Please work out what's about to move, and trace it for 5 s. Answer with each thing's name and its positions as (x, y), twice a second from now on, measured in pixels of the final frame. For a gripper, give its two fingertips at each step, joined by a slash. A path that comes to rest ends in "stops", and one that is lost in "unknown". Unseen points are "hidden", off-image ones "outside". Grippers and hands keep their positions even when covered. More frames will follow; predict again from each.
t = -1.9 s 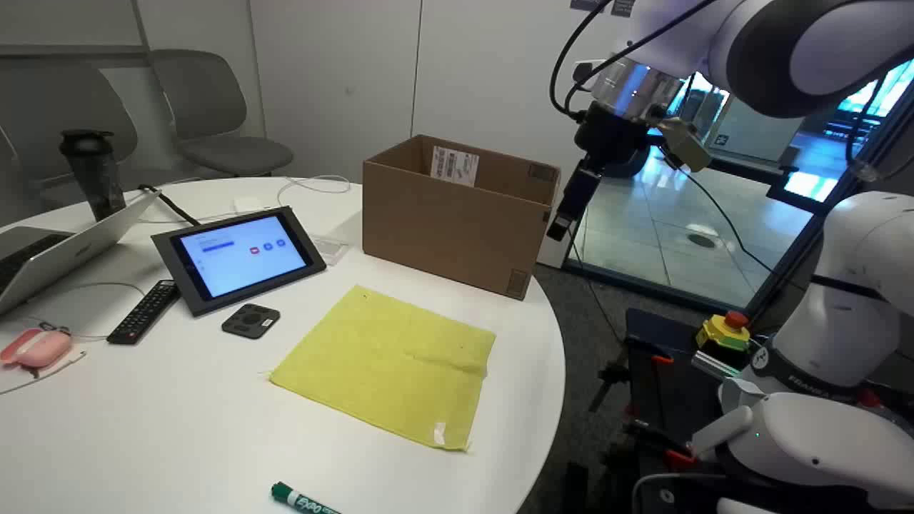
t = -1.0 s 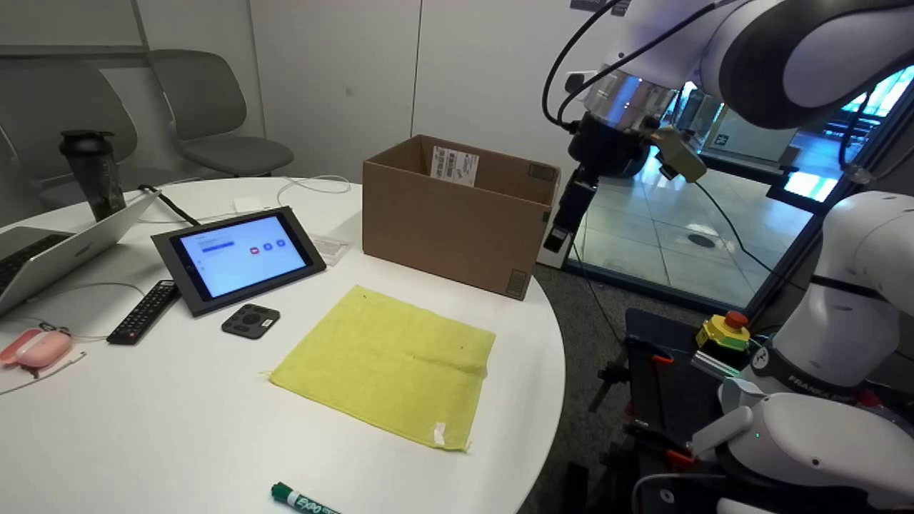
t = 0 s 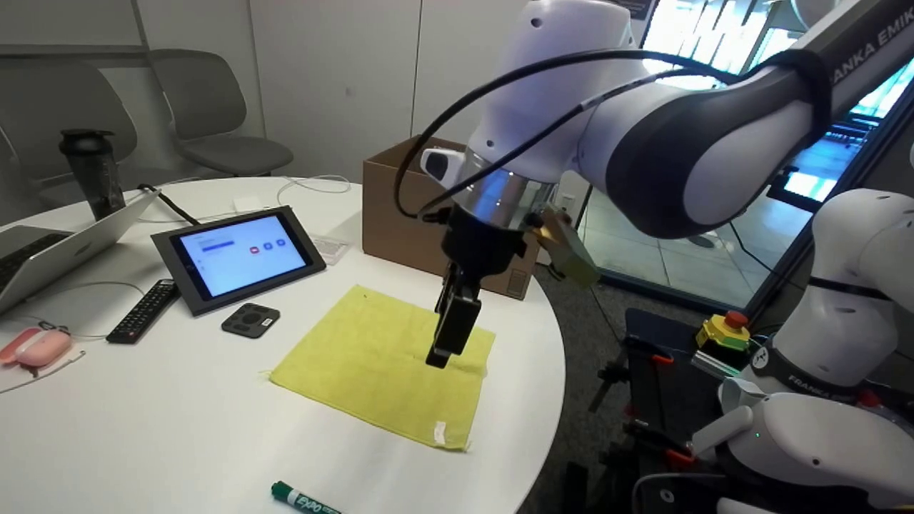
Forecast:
green dry-erase marker: (316, 508) (316, 508) (316, 508) (316, 508) (316, 508) (316, 508) (316, 508) (316, 505) (317, 487) (319, 469) (334, 435)
gripper: (441, 313)/(435, 361) (419, 386)/(412, 455) (380, 455)/outside (347, 473)/outside (333, 492)/outside (327, 487)/outside (323, 475)/outside (319, 478)/outside (312, 487)/(300, 510) (317, 473)/(309, 486) (326, 427)/(318, 439)

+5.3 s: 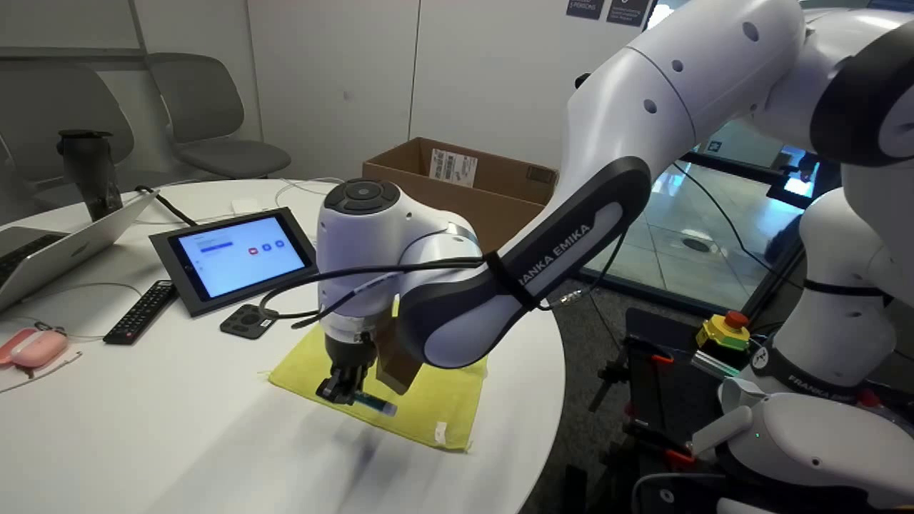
green dry-erase marker: (357, 397) (383, 361) (394, 346) stops
gripper: (354, 390)/(347, 400) (379, 354)/(373, 361) (392, 336)/(386, 342) (396, 339)/(388, 348) (403, 326)/(380, 350) (436, 316)/(409, 341) (487, 320)/(460, 341) (498, 323)/(468, 338) (497, 336)/(469, 350) (497, 332)/(472, 348) (493, 329)/(469, 346)

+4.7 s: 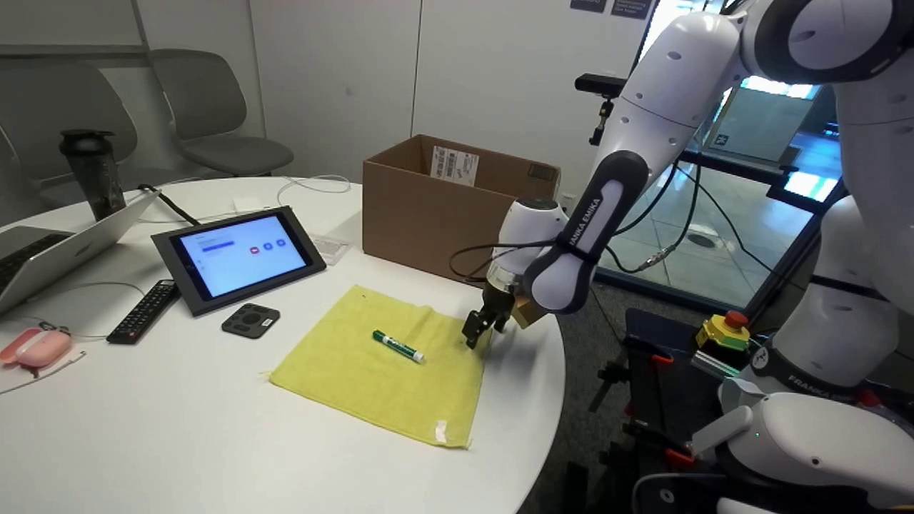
yellow cloth: (390, 364) (390, 363) (390, 362) (390, 361) (390, 361) (388, 363) (386, 371) (388, 383) (392, 388) stops
gripper: (496, 330)/(471, 346) (491, 329)/(468, 346) (476, 335)/(466, 343) (469, 341)/(466, 344) (467, 343)/(464, 345) (458, 341)/(456, 344) (452, 359)/(451, 363) (459, 398)/(458, 404) (458, 421)/(456, 430) (447, 413)/(437, 451) (423, 390)/(406, 439)

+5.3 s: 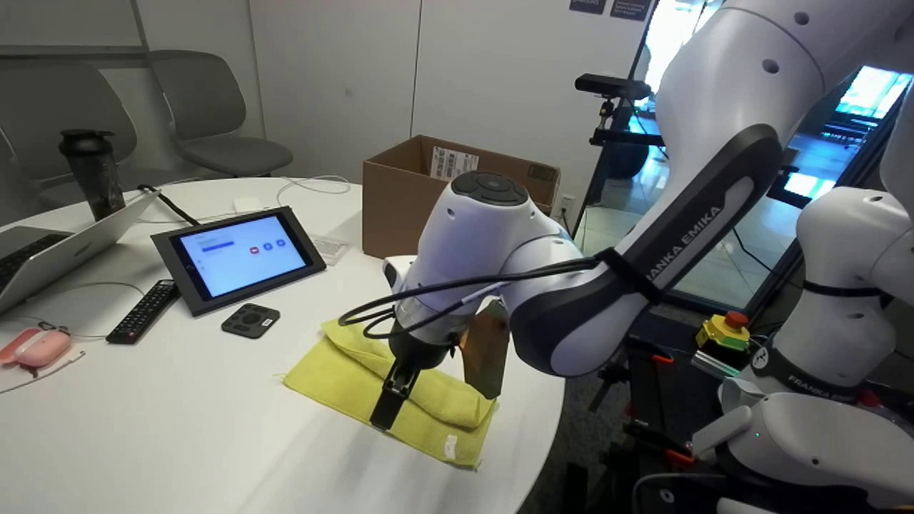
gripper: (402, 376)/(381, 424) (363, 345)/(334, 387) (353, 328)/(323, 362) (356, 322)/(329, 355) (359, 327)/(334, 361) (361, 333)/(337, 367) (362, 338)/(339, 372) (354, 346)/(341, 365) (348, 353)/(347, 354) (347, 351)/(346, 352) (323, 355)/(323, 356)

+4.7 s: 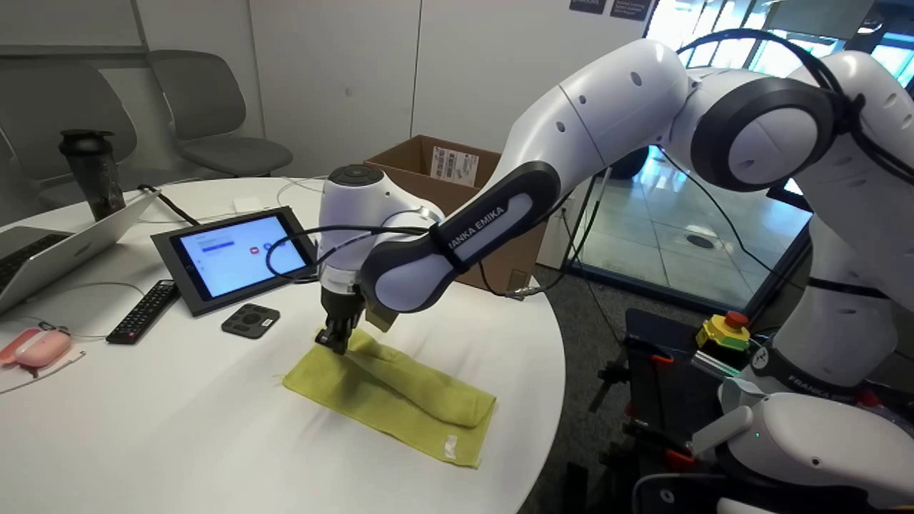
gripper: (340, 350)/(340, 350) (318, 366)/(317, 367) (325, 399)/(324, 402) (330, 375)/(320, 402) (327, 334)/(322, 372) (330, 325)/(345, 355) (326, 335)/(342, 364) (319, 321)/(329, 351) (323, 320)/(331, 350) (326, 332)/(330, 351) (326, 337)/(326, 338)

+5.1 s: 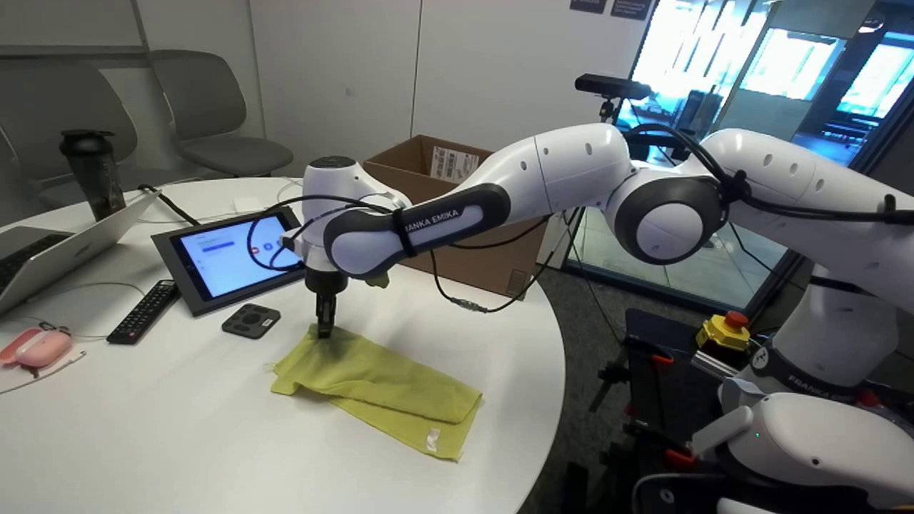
yellow cloth: (378, 388) (368, 375) (381, 382) (396, 391) (411, 400) (432, 420) stops
gripper: (326, 334)/(326, 335) (320, 312)/(320, 314) (345, 318)/(345, 319) (371, 324)/(372, 325) (401, 339)/(403, 340) (447, 368)/(450, 369) (427, 400)/(429, 402) (423, 390)/(428, 402) (434, 373)/(443, 413) (447, 390)/(457, 445) (482, 424)/(493, 487)

